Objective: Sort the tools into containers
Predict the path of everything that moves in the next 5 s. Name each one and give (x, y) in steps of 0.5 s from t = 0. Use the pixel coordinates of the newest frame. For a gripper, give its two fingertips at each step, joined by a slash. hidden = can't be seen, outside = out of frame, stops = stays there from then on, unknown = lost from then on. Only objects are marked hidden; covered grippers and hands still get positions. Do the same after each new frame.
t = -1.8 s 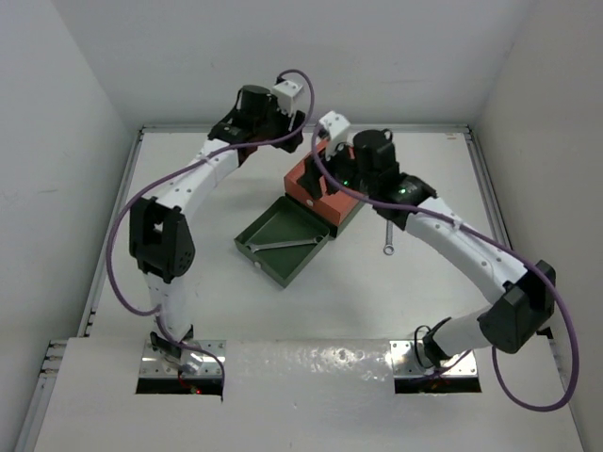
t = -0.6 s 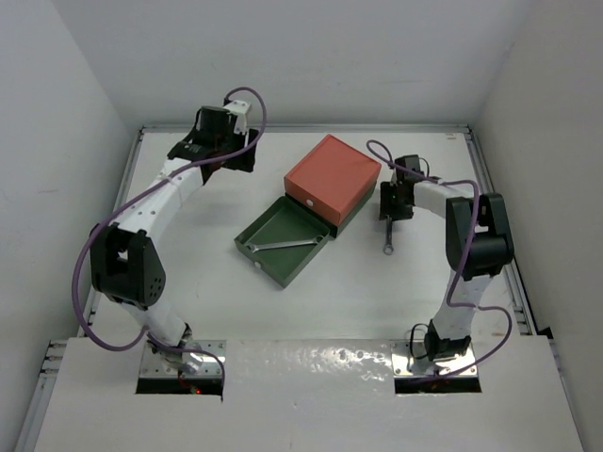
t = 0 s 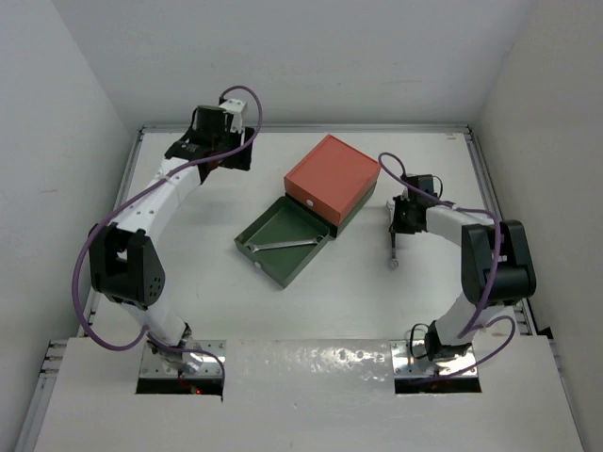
silver wrench: (393, 234) (390, 232) (367, 183) (299, 210) (283, 222) (286, 234) stops
robot's left gripper: (225, 154)/(249, 159) (225, 153)/(249, 158) (224, 152)/(248, 157) (217, 154)/(241, 159) (205, 155)/(229, 158) (205, 156)/(230, 159) (210, 135)/(231, 145) (255, 193)/(268, 209) (275, 249)/(264, 272) (275, 256)/(263, 274) (270, 267)/(267, 271)
robot's right gripper: (392, 229)/(393, 229) (390, 226)/(391, 226) (364, 179)/(366, 178) (279, 208)/(280, 207) (280, 221)/(280, 220) (280, 235)/(282, 214) (283, 157)/(300, 134) (343, 141)/(369, 132) (346, 141)/(370, 132) (340, 146)/(363, 141) (336, 147)/(358, 143)

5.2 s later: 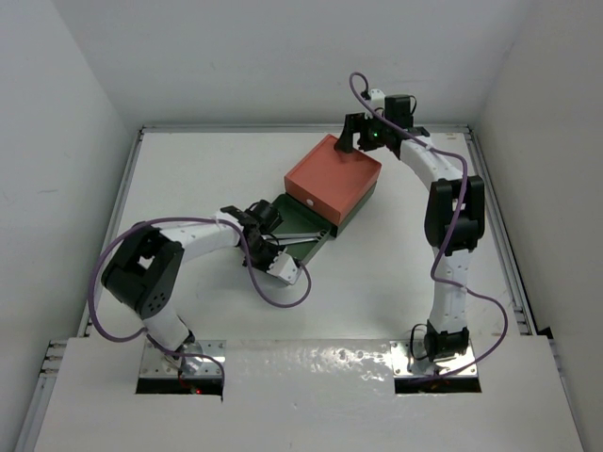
silver wrench: (289, 236) (292, 237) (293, 237) (294, 237) (295, 235) (299, 235) (300, 231) (305, 224) (310, 219) (314, 216) hidden
silver wrench: (286, 242) (289, 243) (290, 243) (292, 243) (294, 240) (297, 241) (299, 236) (304, 229) hidden (313, 221) hidden
green drawer: (285, 239) (288, 240) (290, 240) (292, 238) (294, 236) (297, 236) (299, 233) (304, 225) (309, 220) (313, 217) (320, 207)
robot's left gripper: (270, 267)/(268, 271) (275, 270)/(272, 274) (275, 268)/(273, 272) (282, 270)/(279, 274) (283, 268)/(281, 273) (286, 267)/(284, 272) (290, 263)/(288, 268) (299, 251)/(296, 257) (316, 215)/(307, 238) (301, 253)/(300, 255) (303, 230)/(303, 232)

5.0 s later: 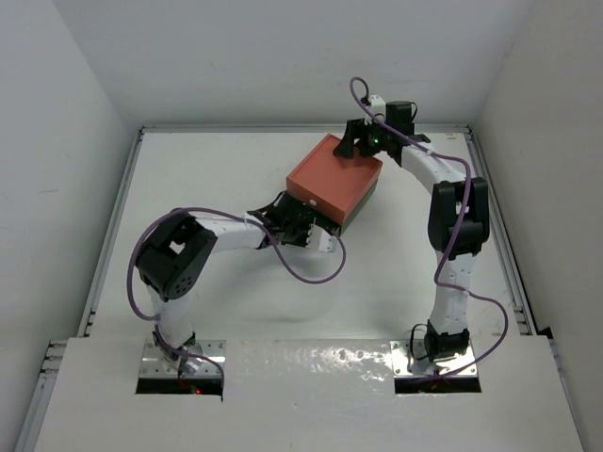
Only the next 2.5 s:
green drawer: (320, 207) (332, 194) stops
robot's left gripper: (303, 230)/(303, 232) (310, 206)/(311, 215) (299, 169)/(310, 186) (167, 127)/(188, 126) (177, 184)/(194, 182) (179, 182)/(196, 180)
robot's right gripper: (335, 153)/(352, 149) (336, 152)/(352, 149) (341, 149)/(364, 145) (435, 152)/(465, 164) (434, 222)/(466, 236) (438, 228)/(470, 243)

